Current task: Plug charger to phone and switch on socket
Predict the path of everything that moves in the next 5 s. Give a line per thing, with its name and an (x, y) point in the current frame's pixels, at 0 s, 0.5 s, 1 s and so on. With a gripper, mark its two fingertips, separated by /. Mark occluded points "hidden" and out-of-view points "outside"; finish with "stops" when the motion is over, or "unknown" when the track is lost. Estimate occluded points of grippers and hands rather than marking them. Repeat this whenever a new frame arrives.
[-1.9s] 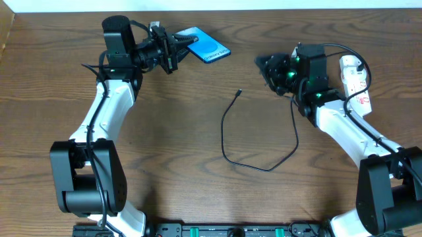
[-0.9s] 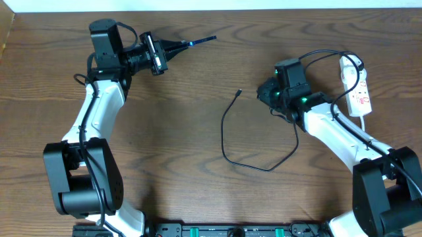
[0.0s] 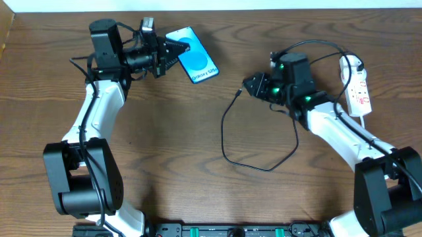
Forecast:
blue-screen Galaxy phone: (193, 55) (193, 59) (188, 52) (178, 48) (191, 63) (204, 78) (203, 86) (189, 83) (173, 74) (168, 72) (168, 72)
left gripper: (190, 46)/(188, 49) (192, 51)/(189, 53) (186, 44)/(184, 46) (176, 40)/(173, 43) (189, 54)/(187, 57) (203, 69)/(200, 71) (208, 74)/(205, 76) (198, 67)/(195, 70) (179, 59)/(176, 62) (172, 57)/(169, 61) (172, 57)/(169, 61)
right gripper: (243, 82)/(244, 84) (240, 77)/(240, 80) (236, 76)/(237, 79) (226, 88)/(229, 91) (225, 82)/(227, 85) (224, 76)/(226, 79) (217, 76)/(219, 79) (214, 76)/(216, 80) (223, 89)/(230, 94) (227, 94)/(232, 97) (216, 94)/(220, 96)

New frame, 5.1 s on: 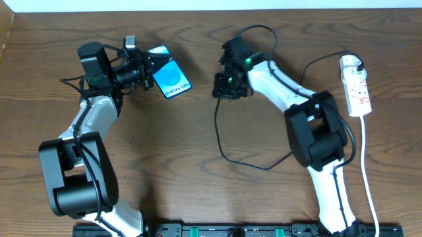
blue-screen Galaxy phone: (168, 72) (168, 72) (166, 64) (163, 56) (163, 54) (163, 55) (167, 55) (166, 54) (165, 54) (168, 64) (174, 80)
black charger cable: (291, 118) (291, 120) (288, 118) (284, 115) (282, 115) (282, 116) (282, 116) (282, 115) (282, 115) (283, 117) (283, 121)
left gripper: (172, 57)/(169, 61) (172, 57)/(169, 60) (169, 47)/(167, 51) (166, 37)/(164, 42) (166, 35)/(164, 40) (167, 36)/(165, 41) (171, 36)/(169, 41) (170, 35)/(168, 40) (169, 35)/(167, 40) (172, 46)/(170, 51) (178, 65)/(176, 70)
right gripper: (214, 95)/(217, 97) (206, 93)/(208, 96) (198, 92)/(200, 95) (190, 91)/(192, 93) (188, 91)/(189, 93) (186, 93)/(188, 95) (186, 94)/(188, 97) (185, 92)/(187, 95) (184, 91)/(185, 93) (196, 86)/(198, 89) (217, 79)/(219, 82)

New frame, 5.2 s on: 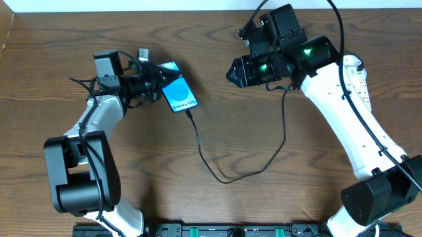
blue-screen Galaxy phone: (177, 87) (184, 111) (188, 117) (185, 122) (179, 125) (181, 124) stops
black charger cable: (284, 122) (292, 128) stops
left gripper: (181, 73)/(178, 77) (190, 99)/(187, 102) (194, 106)/(189, 109) (196, 110)/(183, 113) (198, 105)/(169, 119) (196, 104)/(166, 120) (191, 102)/(159, 122) (187, 103)/(153, 124) (175, 97)/(146, 111) (157, 76)/(139, 77) (154, 72)/(137, 70)
right gripper: (226, 76)/(228, 79) (229, 79)/(231, 82) (228, 81)/(230, 84) (228, 81)/(230, 84) (229, 83)/(231, 86) (229, 83)/(231, 86) (231, 83)/(232, 86) (231, 83)/(233, 86) (242, 79)/(243, 83) (268, 70)/(270, 74) (295, 65)/(297, 69)

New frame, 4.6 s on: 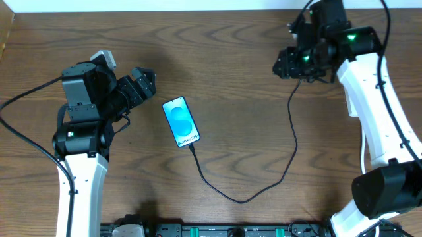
right gripper: (273, 68)/(275, 72) (300, 65)/(302, 68) (327, 61)/(329, 64) (345, 65)/(347, 68) (356, 74)/(358, 77) (365, 82)/(367, 84) stops

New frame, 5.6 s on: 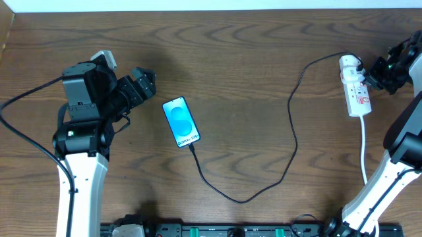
right gripper: (363, 81)/(364, 83) (363, 82)/(364, 84) (363, 82)/(364, 84) (364, 81)/(365, 83) (373, 76)/(375, 78) (385, 69)/(387, 71) (367, 70)/(368, 74) (341, 83)/(343, 88) (342, 85)/(344, 89) (342, 85)/(344, 90) (337, 68)/(352, 71)

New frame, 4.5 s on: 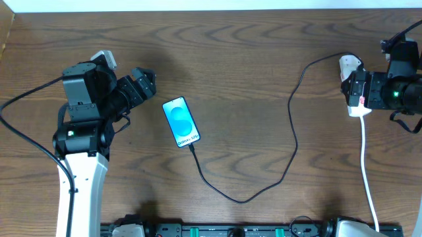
left gripper: (154, 72)/(137, 70) (154, 72)/(137, 70) (154, 72)/(137, 70) (154, 72)/(137, 70) (154, 72)/(137, 70) (154, 82)/(130, 81) (154, 99)/(119, 99) (155, 115)/(111, 116) (157, 128)/(120, 130) stops
right gripper: (342, 85)/(344, 90) (337, 68)/(352, 71) (333, 87)/(376, 82) (321, 119)/(366, 114) (314, 131)/(356, 128) stops

